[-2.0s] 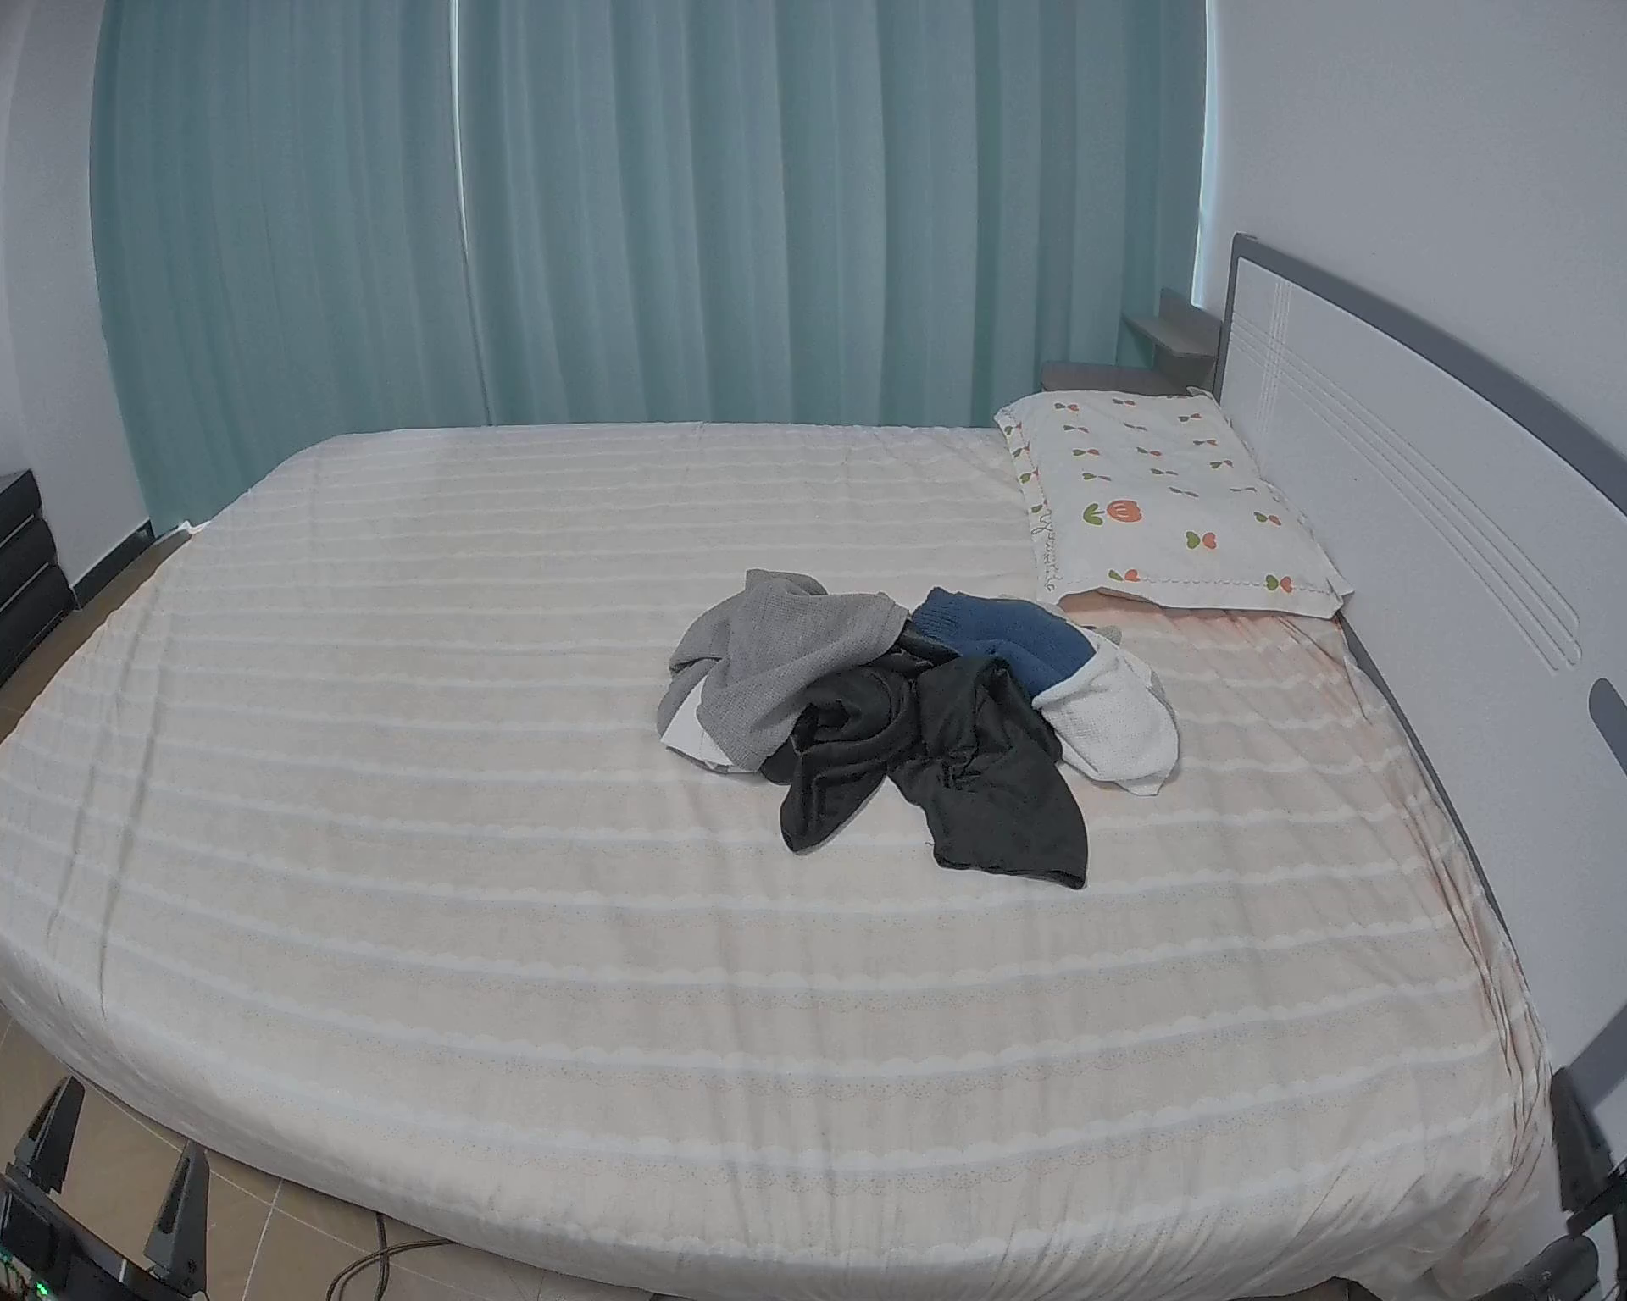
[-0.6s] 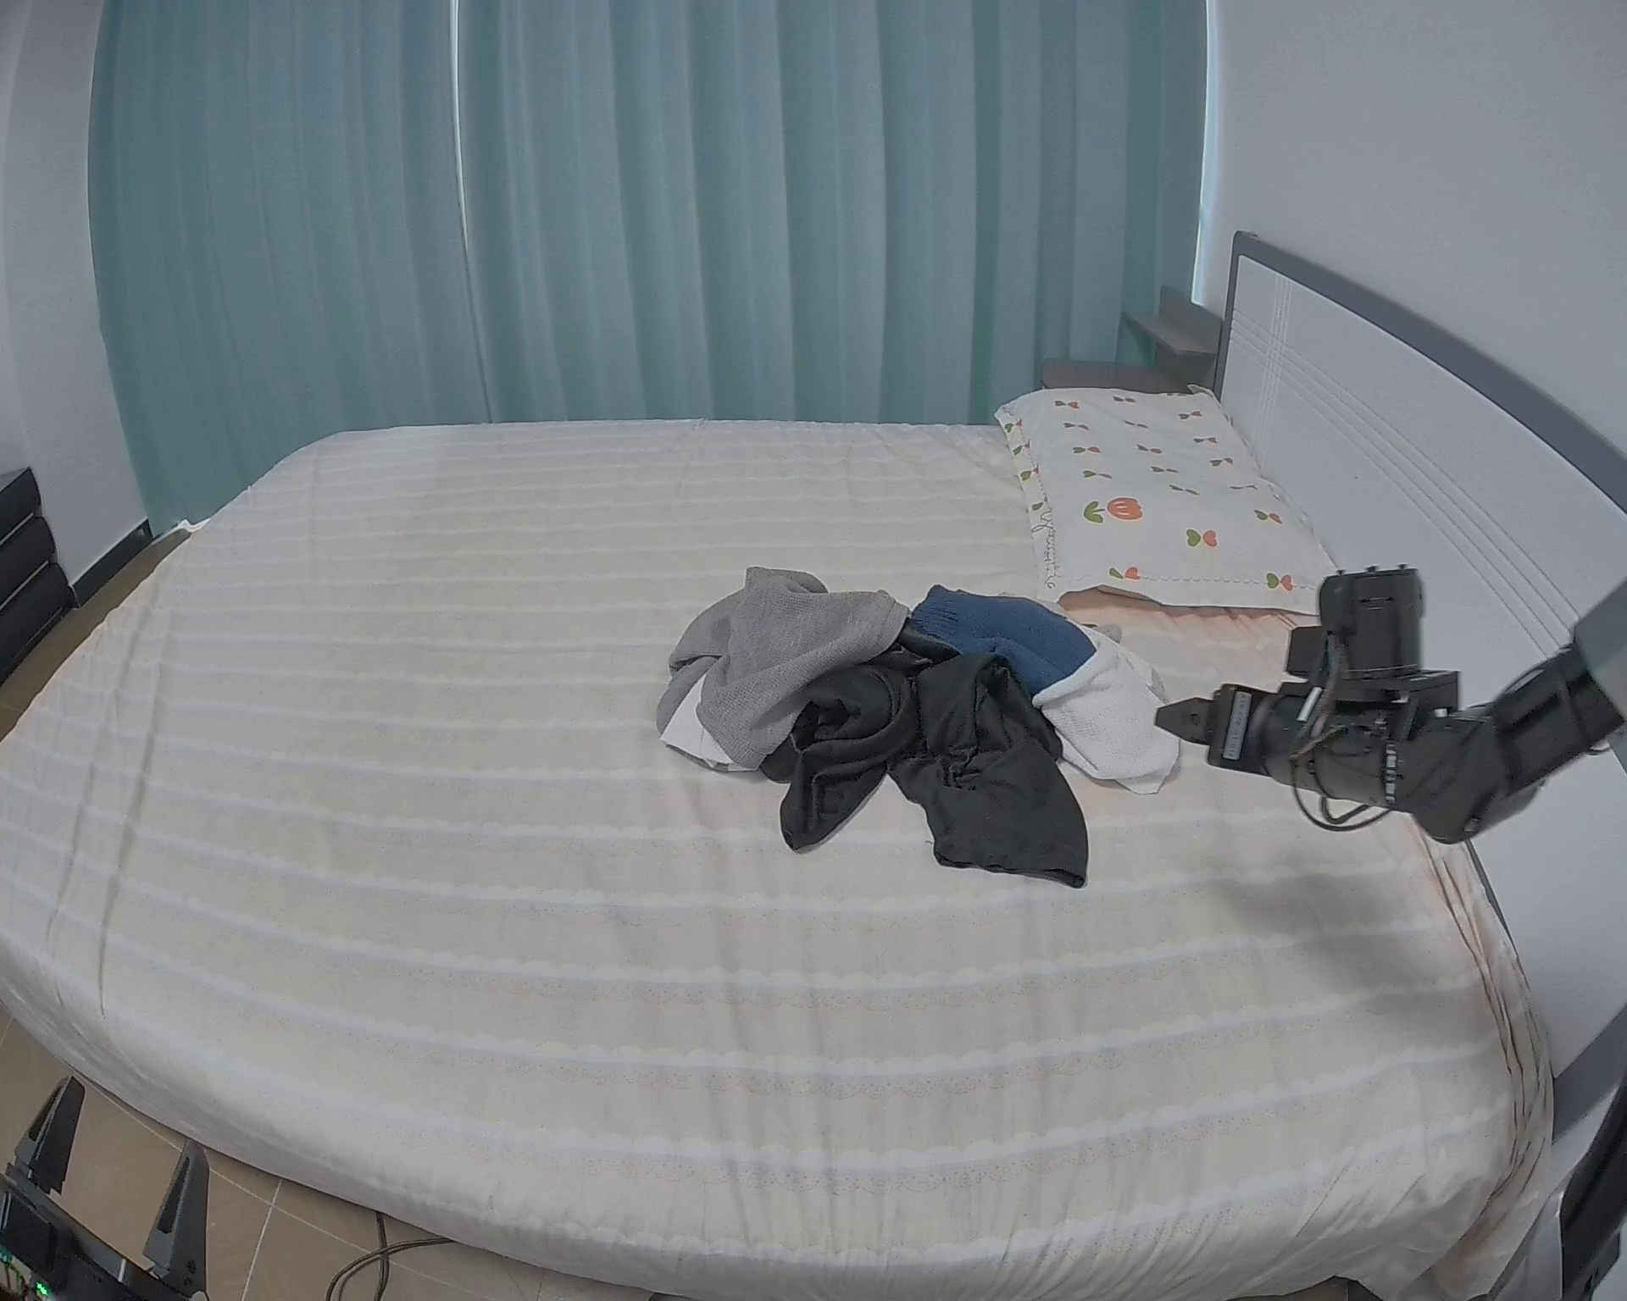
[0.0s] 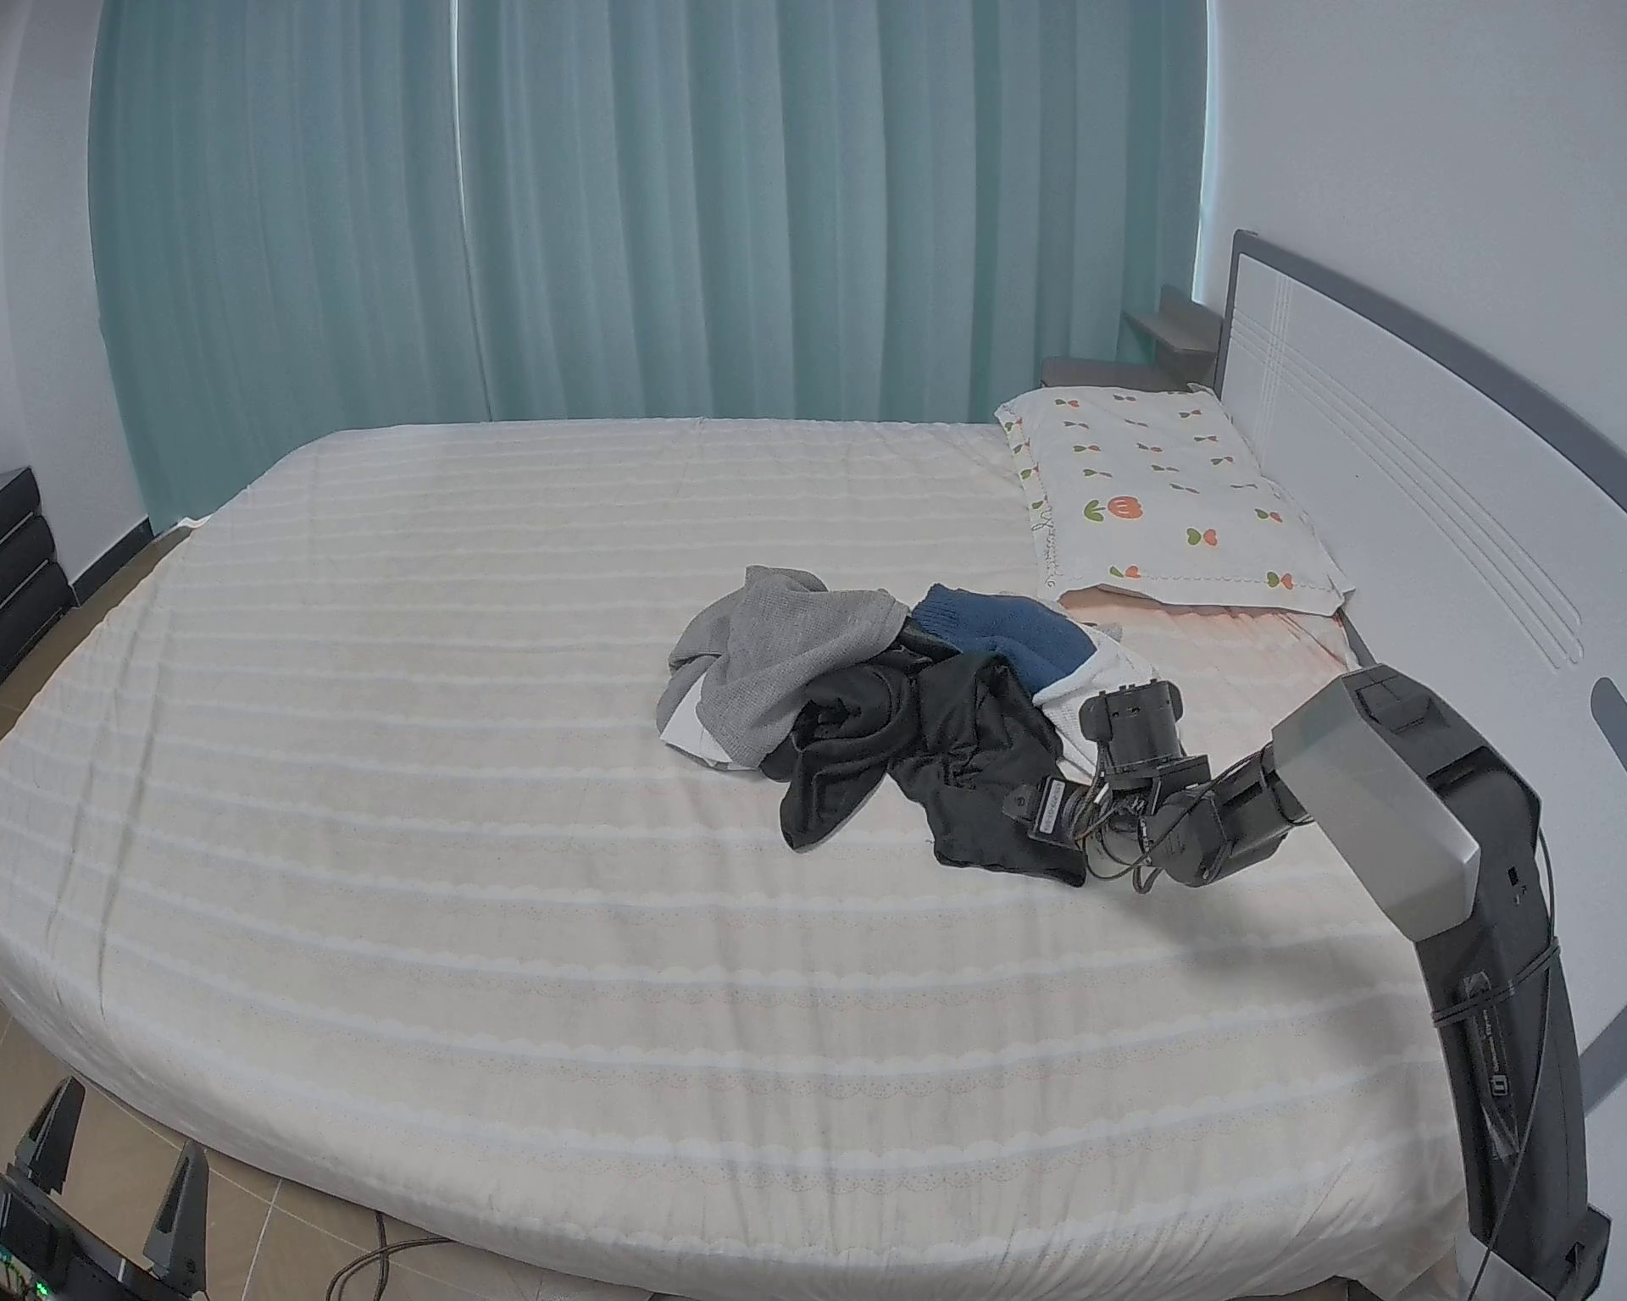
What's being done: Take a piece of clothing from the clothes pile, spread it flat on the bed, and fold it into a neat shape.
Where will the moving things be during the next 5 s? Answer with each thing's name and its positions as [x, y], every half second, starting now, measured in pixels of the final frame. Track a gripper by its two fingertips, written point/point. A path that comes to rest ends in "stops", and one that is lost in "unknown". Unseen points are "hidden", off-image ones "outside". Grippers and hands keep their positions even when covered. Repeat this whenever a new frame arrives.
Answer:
black T-shirt: [933, 757] [933, 757] [933, 757] [942, 764] [963, 776] [1033, 799] [1047, 793] [1045, 779] [1043, 765] [1044, 772] [1008, 797]
robot's left gripper: [81, 1084]/[195, 1147] [81, 1084]/[196, 1147] [81, 1084]/[196, 1147] [78, 1082]/[190, 1142] outside/[78, 969] [281, 876]/[407, 937] [589, 905]/[737, 939] [739, 965]/[877, 982] [758, 953]/[884, 954] [812, 931]/[850, 926] [750, 810]/[758, 807]
robot's right gripper: [1018, 794]/[1108, 821] [1006, 810]/[1095, 835] [1032, 833]/[1038, 836] [1046, 819]/[1051, 822] [1107, 678]/[1111, 682] [1162, 598]/[1164, 604] [1193, 566]/[1195, 572] [1166, 502]/[1168, 509] [1153, 465]/[1156, 473] [1149, 467]/[1152, 474] [1127, 508]/[1131, 515]

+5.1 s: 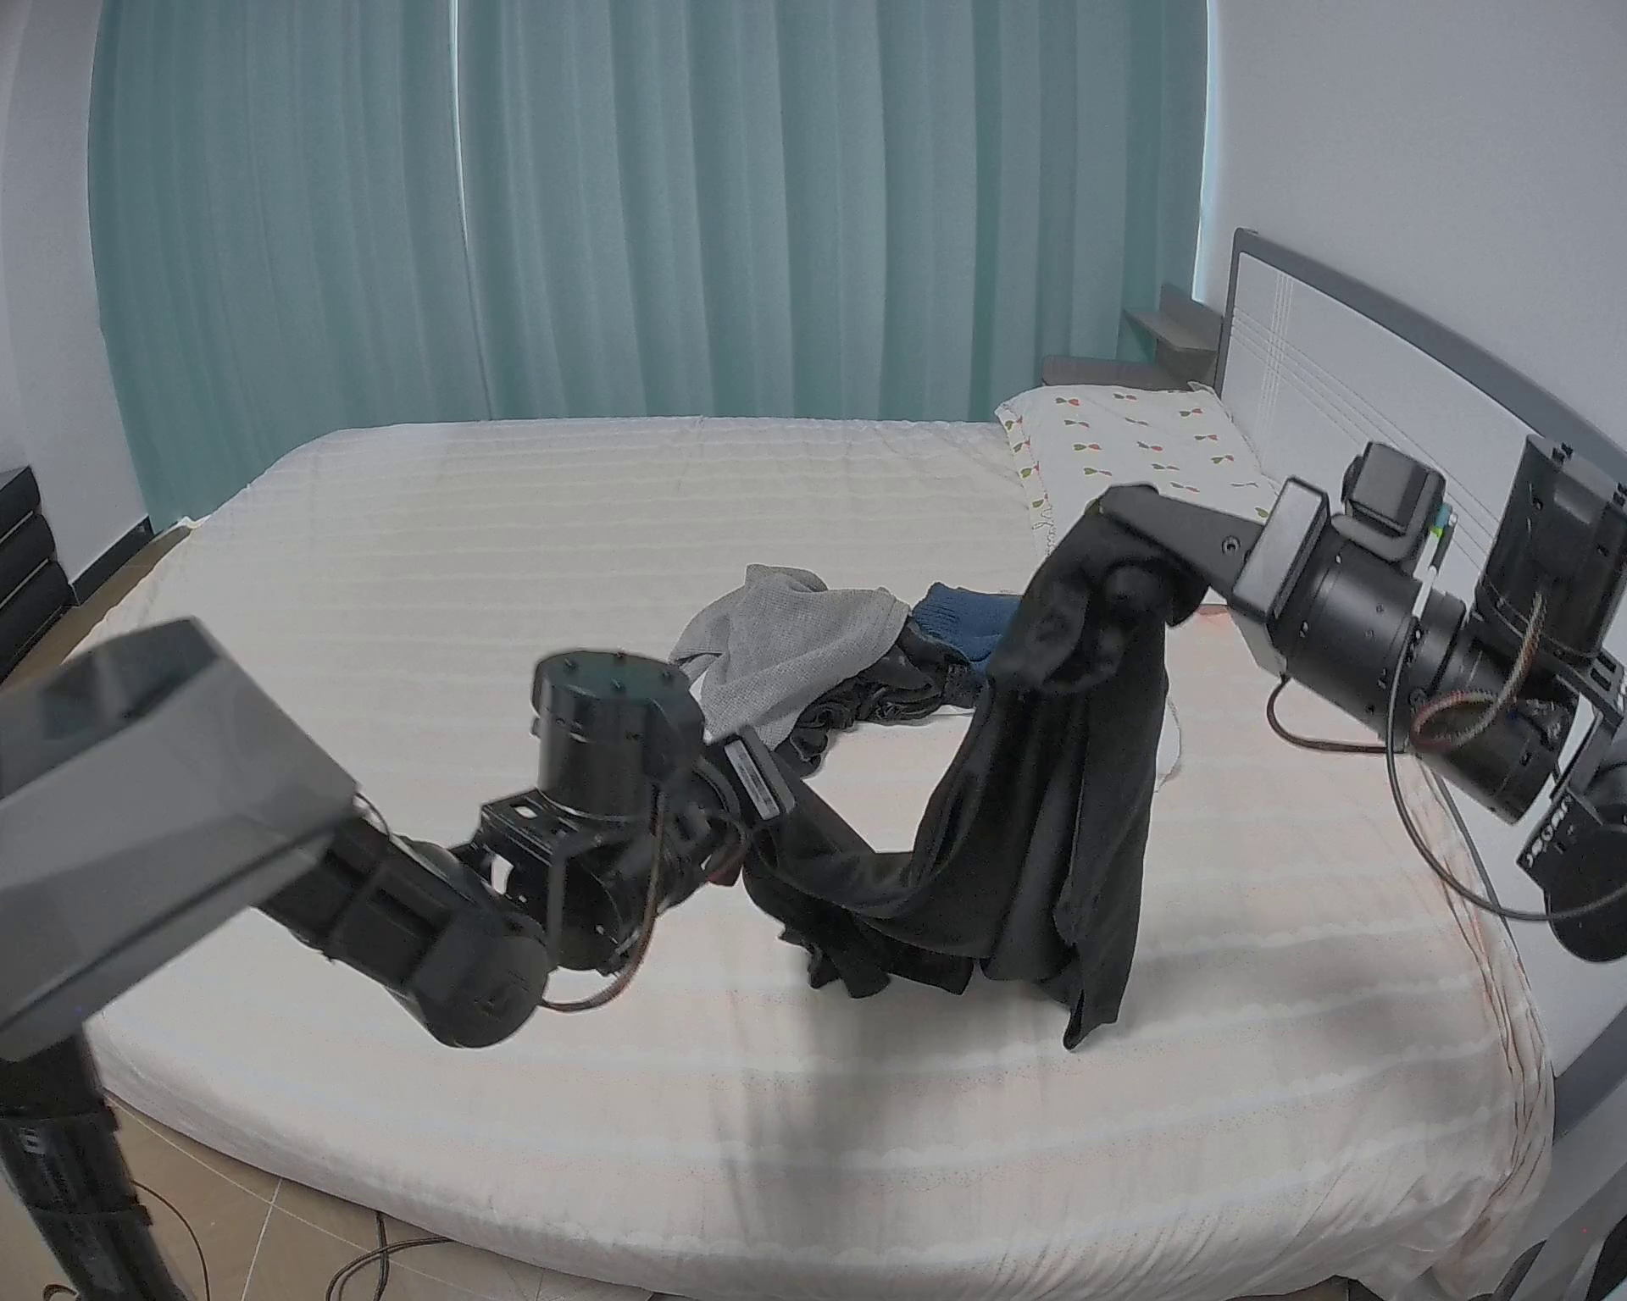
black T-shirt: [999, 803] [924, 800] [884, 907] [885, 921] [890, 914] [907, 914] [931, 917] [931, 915] [958, 916] [972, 918] [972, 919]
robot's left gripper: [729, 752]/[737, 748] [624, 661]/[632, 653] [658, 823]/[665, 816] [664, 857]/[672, 850] [663, 852]/[670, 844] [678, 870]/[685, 863] [680, 872]/[688, 865] [674, 865]/[681, 858] [673, 867]/[680, 860] [671, 867]/[678, 860] [664, 851]/[671, 844]
robot's right gripper: [1127, 464]/[1131, 470] [1166, 496]/[1170, 502] [1127, 716]/[1130, 722] [1120, 757]/[1124, 763] [1115, 761]/[1119, 766] [1114, 759]/[1117, 765] [1114, 760]/[1118, 766] [1114, 761]/[1118, 766] [1114, 761]/[1118, 766] [1120, 751]/[1124, 757] [1124, 743]/[1128, 748]

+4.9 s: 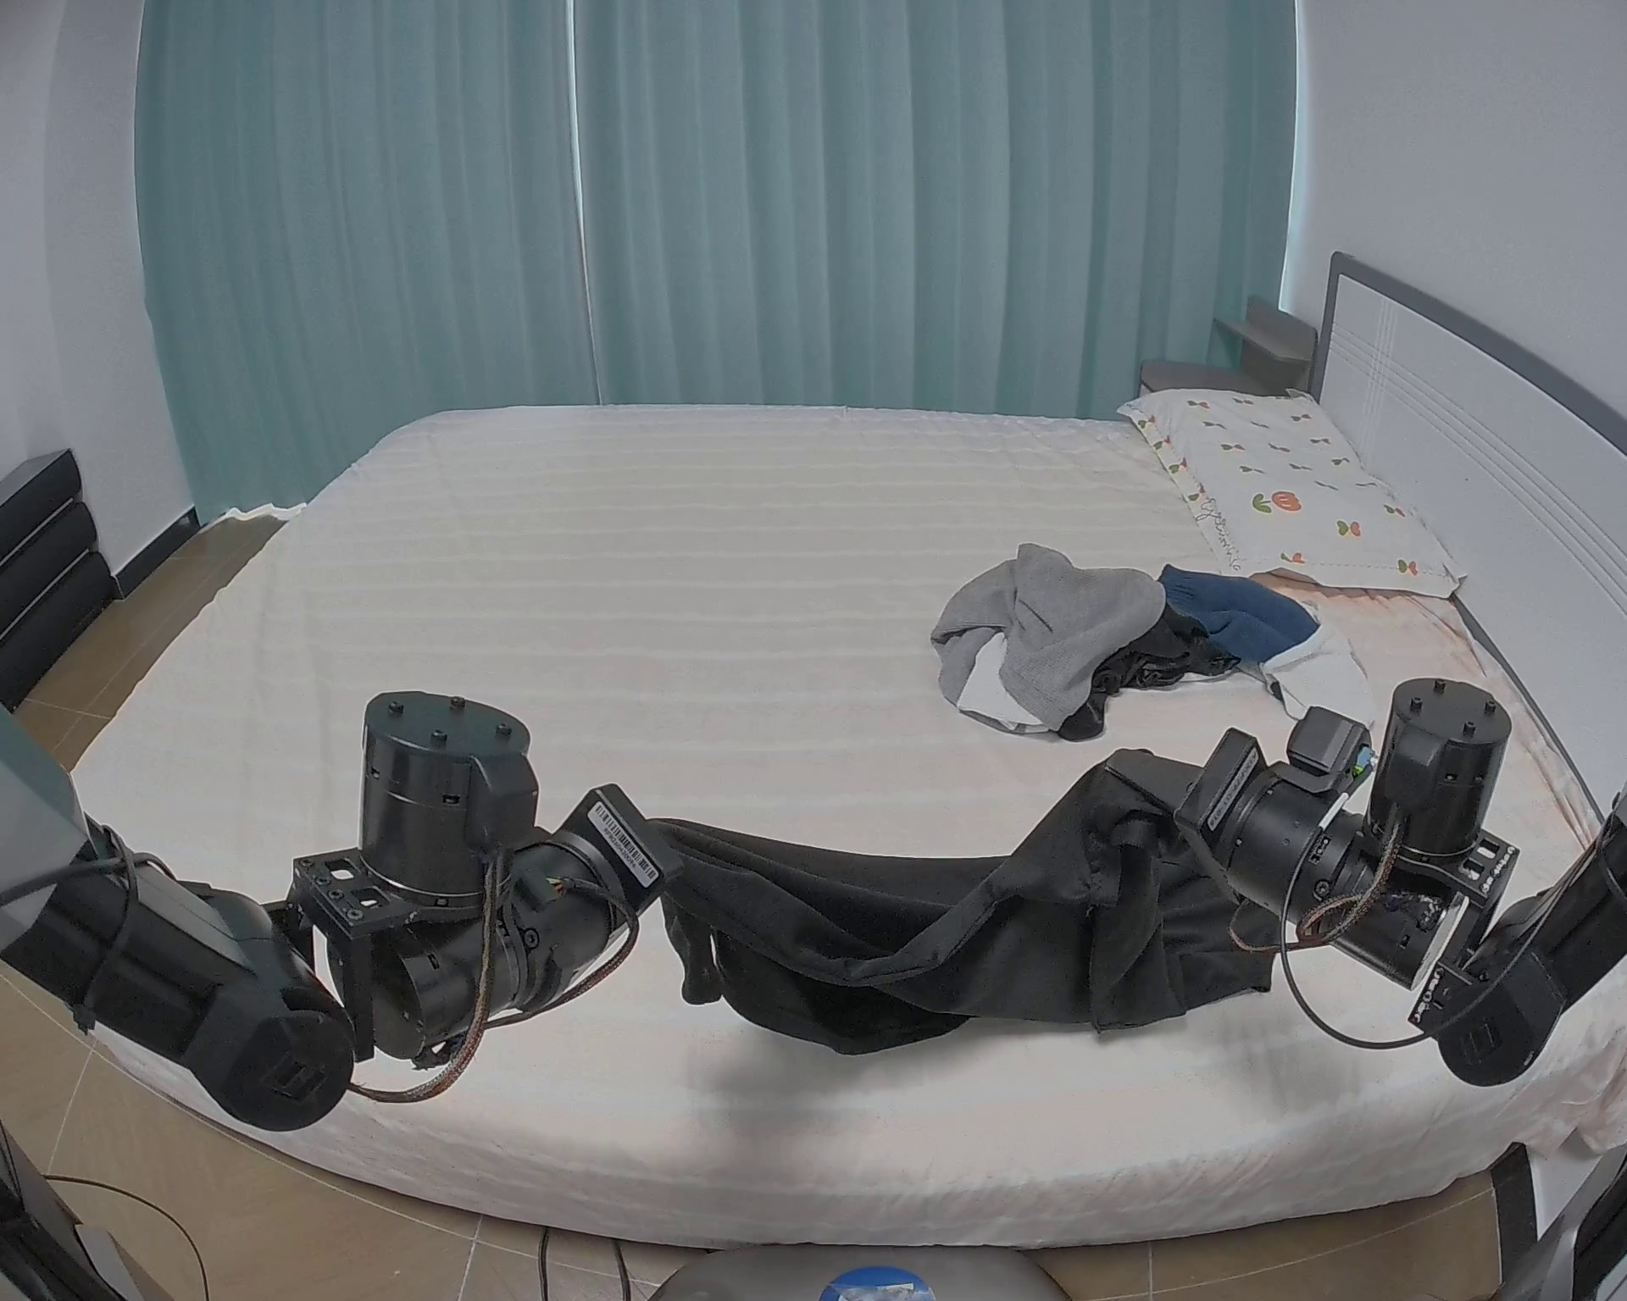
black T-shirt: [974, 920] [966, 913] [959, 907] [953, 900] [951, 887] [955, 799] [961, 661] [1006, 678] [991, 790] [990, 890] [982, 933]
robot's left gripper: [666, 856]/[673, 849] [651, 831]/[658, 824] [634, 811]/[640, 803] [631, 804]/[637, 796] [647, 814]/[653, 806] [624, 757]/[631, 749] [577, 565]/[585, 553] [630, 524]/[637, 514] [690, 632]/[696, 624] [738, 709]/[743, 702] [716, 813]/[775, 732]
robot's right gripper: [1123, 745]/[1127, 751] [1135, 721]/[1139, 727] [1140, 701]/[1143, 707] [1154, 688]/[1157, 694] [1168, 678]/[1171, 684] [1280, 570]/[1282, 578] [1450, 167]/[1452, 178] [1330, 208]/[1334, 217] [1220, 356]/[1225, 362] [1161, 527]/[1166, 532] [1101, 611]/[1163, 665]

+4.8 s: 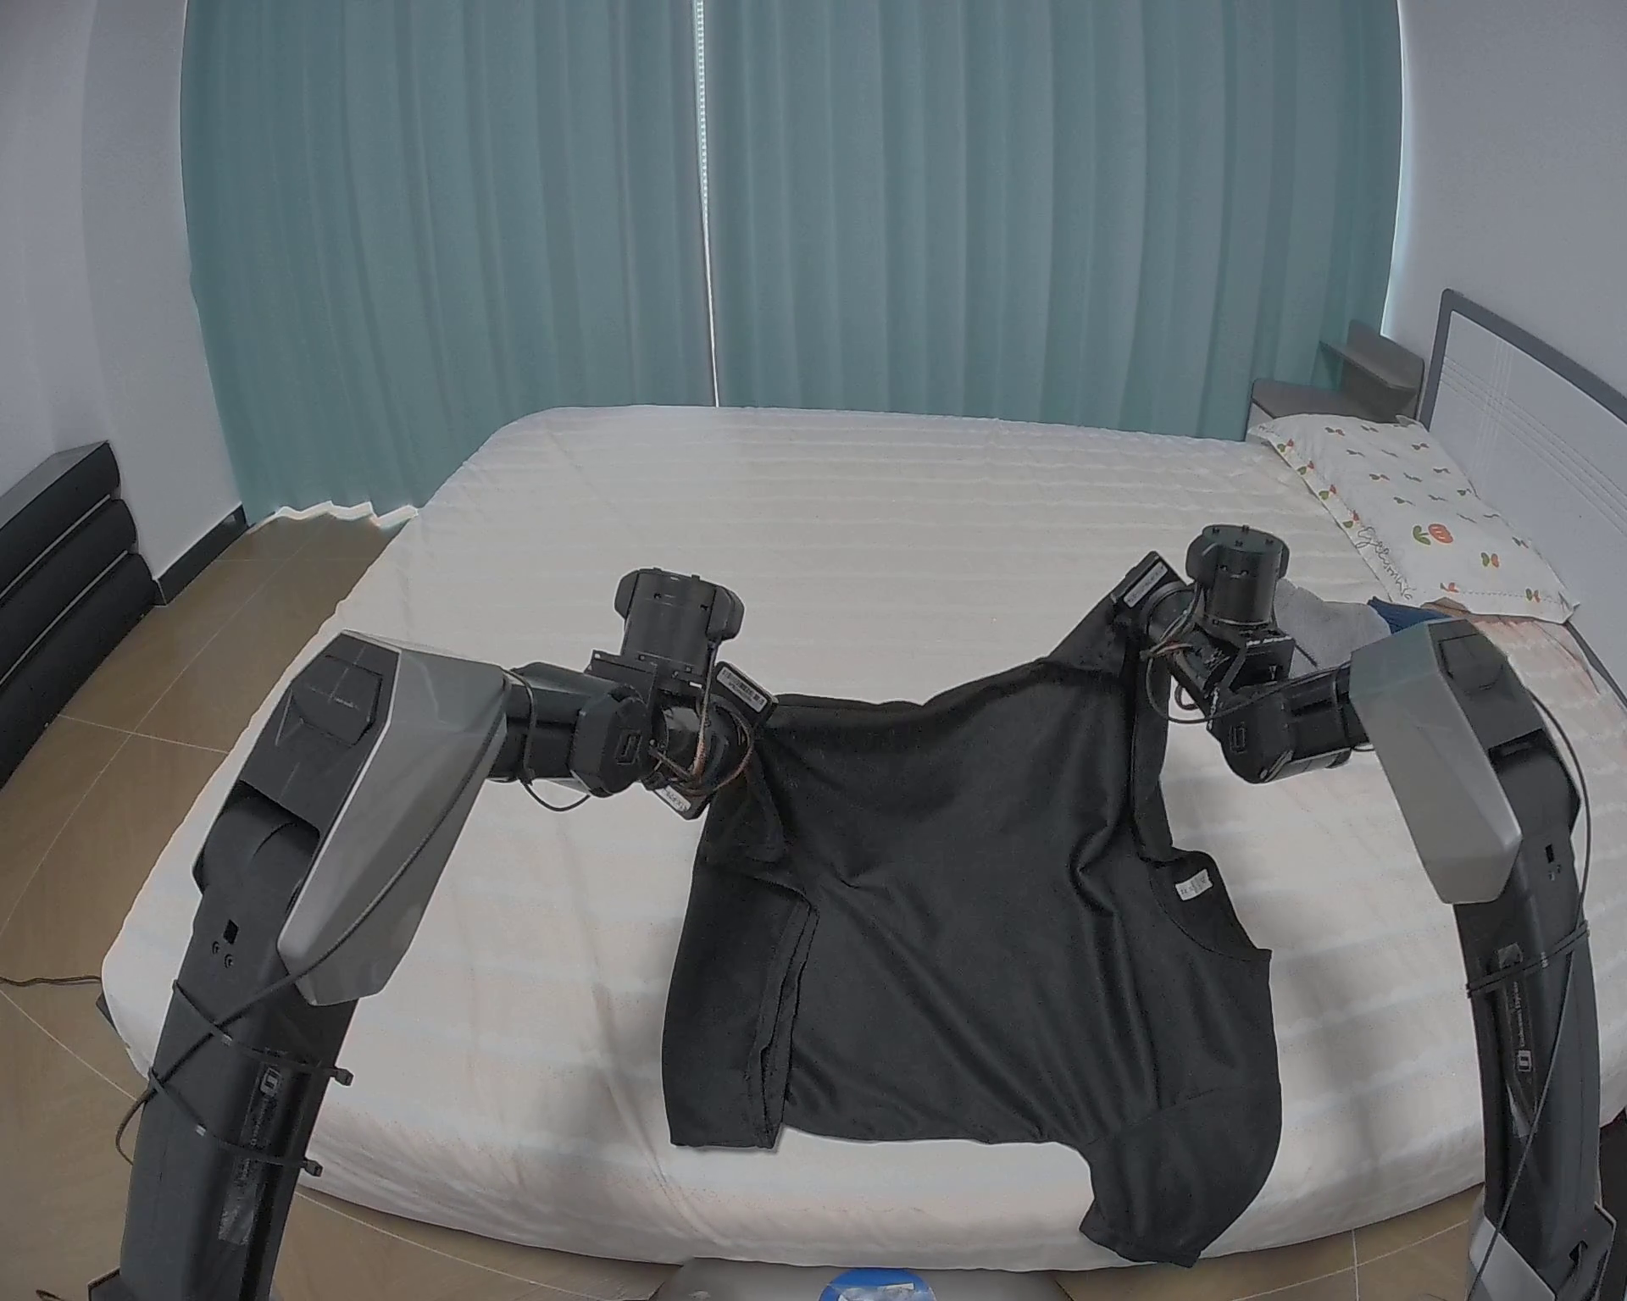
black T-shirt: [984, 922] [980, 948] [979, 958] [979, 958] [979, 958] [979, 958] [979, 958] [979, 958] [976, 958] [965, 961] [953, 964]
robot's left gripper: [737, 758]/[753, 735] [695, 861]/[765, 779] [631, 885]/[705, 808] [629, 912]/[707, 828] [688, 995]/[775, 907] [710, 1005]/[822, 940] [690, 1012]/[818, 996] [678, 1043]/[805, 1045] [609, 1041]/[734, 1045] [479, 1046]/[598, 1040] [410, 1043]/[523, 1027]
robot's right gripper: [1137, 571]/[1153, 588] [1120, 685]/[1188, 737] [1194, 726]/[1257, 782] [1202, 759]/[1260, 823] [1217, 822]/[1255, 903] [1215, 860]/[1253, 941] [1209, 874]/[1251, 949] [1207, 880]/[1250, 955] stops

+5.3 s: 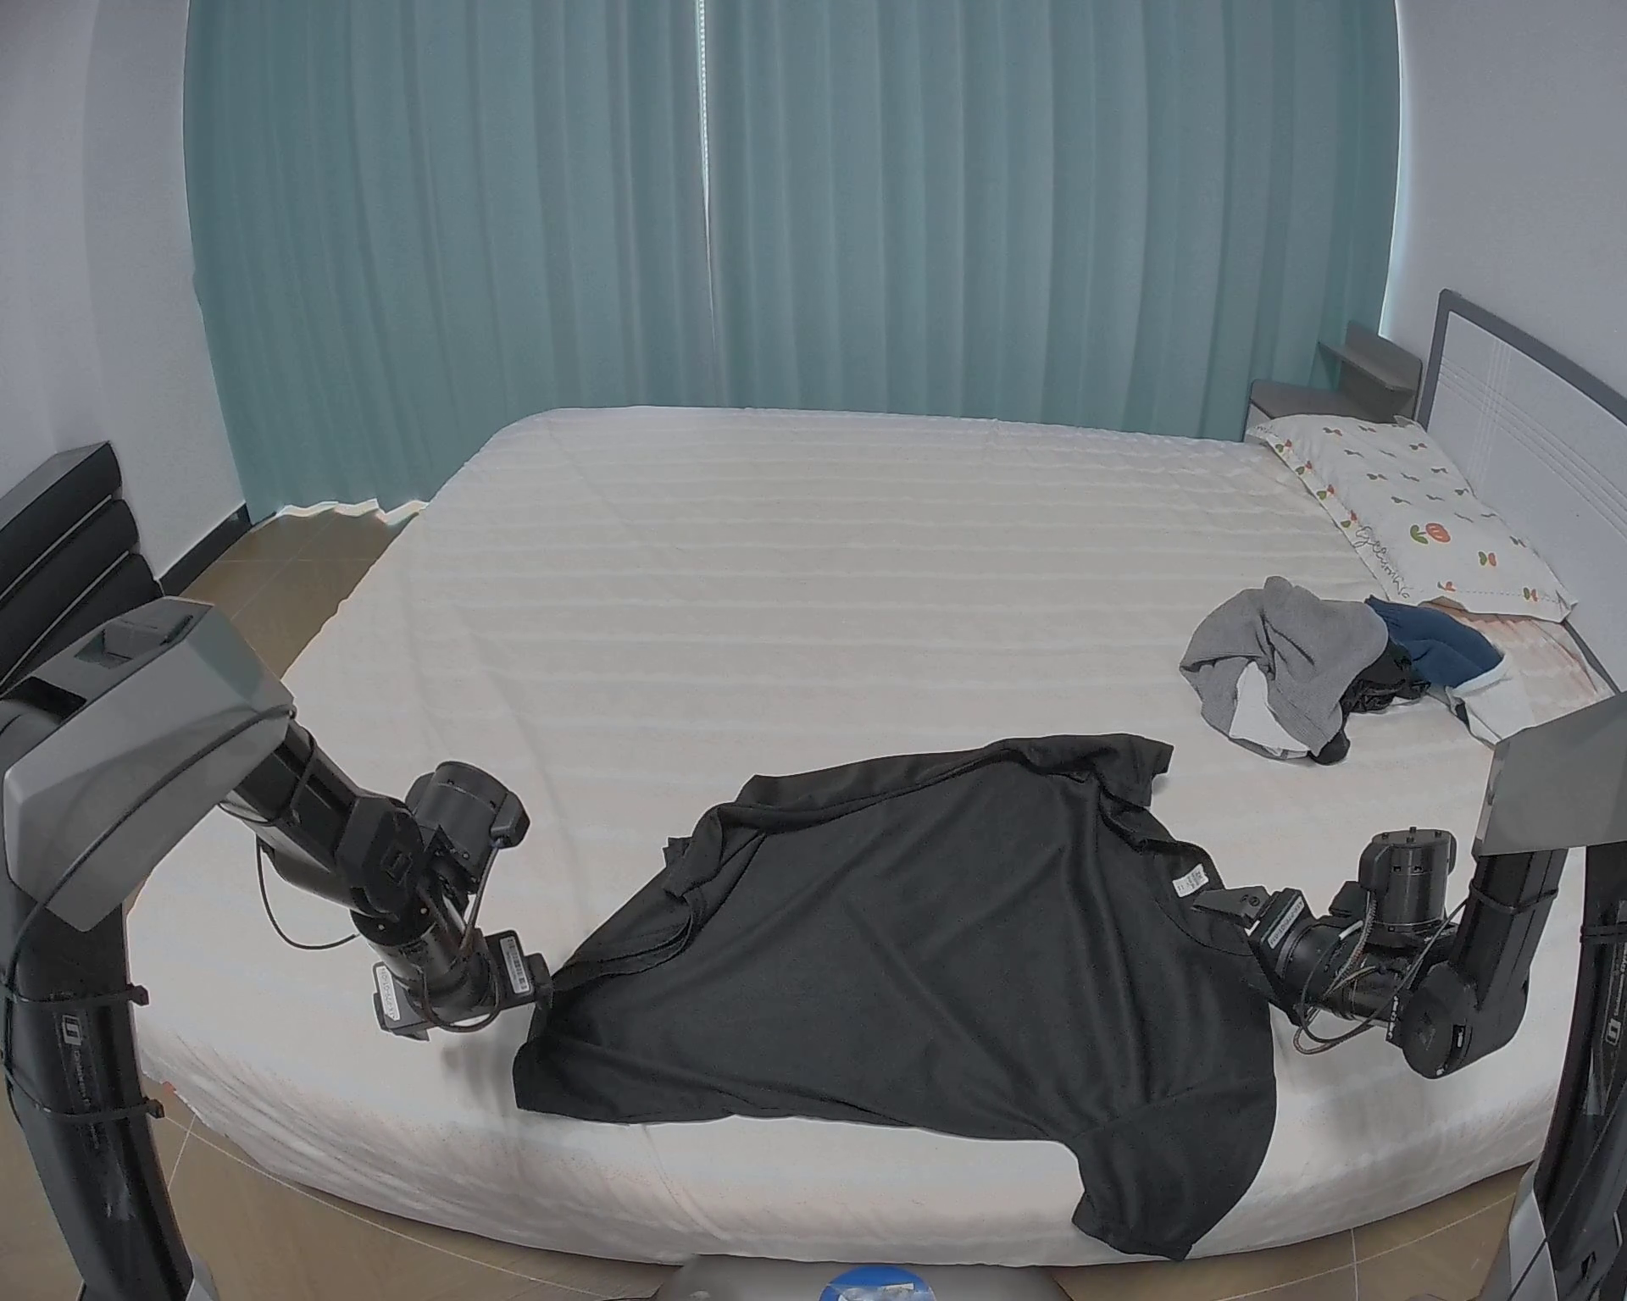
black T-shirt: [946, 966] [946, 966] [946, 966] [946, 966] [944, 964] [927, 955] [900, 943] stops
robot's left gripper: [429, 1032]/[543, 1005] [489, 929]/[596, 880] [608, 895]/[712, 850] [641, 878]/[746, 844] [673, 848]/[679, 847] [611, 768]/[617, 766] [576, 700]/[581, 698] [566, 714]/[620, 696] [546, 758]/[635, 721] [518, 808]/[607, 765] [518, 926]/[599, 857]
robot's right gripper: [1204, 892]/[1247, 966] [1202, 894]/[1245, 968] [1192, 894]/[1235, 967] [1184, 908]/[1228, 977] [1183, 911]/[1227, 980] [1182, 911]/[1226, 980] [1182, 912]/[1225, 981] [1181, 914]/[1225, 983] [1180, 914]/[1225, 983] [1180, 913]/[1224, 981] [1149, 845]/[1196, 916]

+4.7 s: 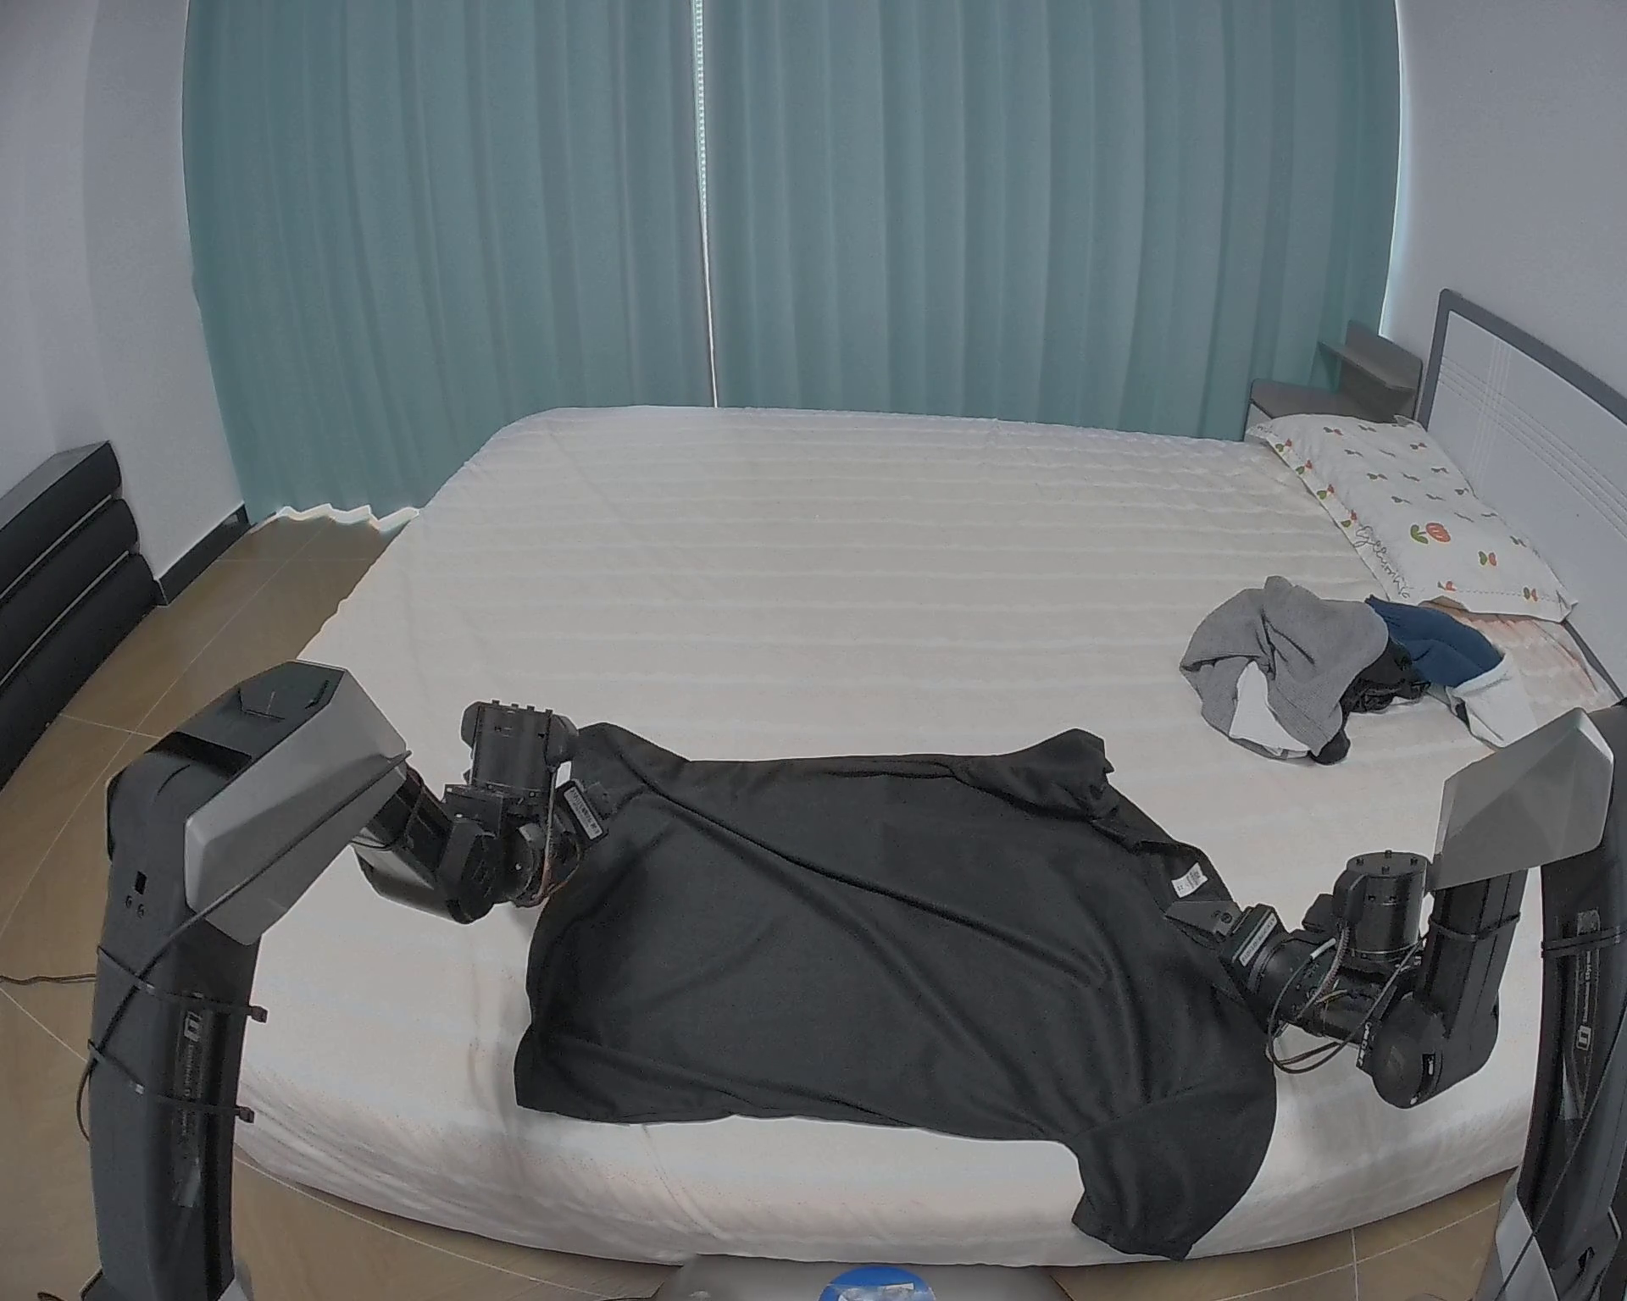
robot's left gripper: [516, 859]/[601, 806] [534, 936]/[611, 857] [555, 956]/[621, 869] [554, 967]/[619, 880] stops
robot's right gripper: [1175, 900]/[1219, 968] [1131, 783]/[1182, 855] [1089, 722]/[1158, 776] [1075, 719]/[1108, 742] [1137, 678]/[1141, 682] [1156, 674]/[1170, 682] [1150, 711]/[1212, 752] [1133, 760]/[1203, 786] [1150, 783]/[1172, 789] [1198, 745]/[1202, 746] [1187, 746]/[1235, 766]

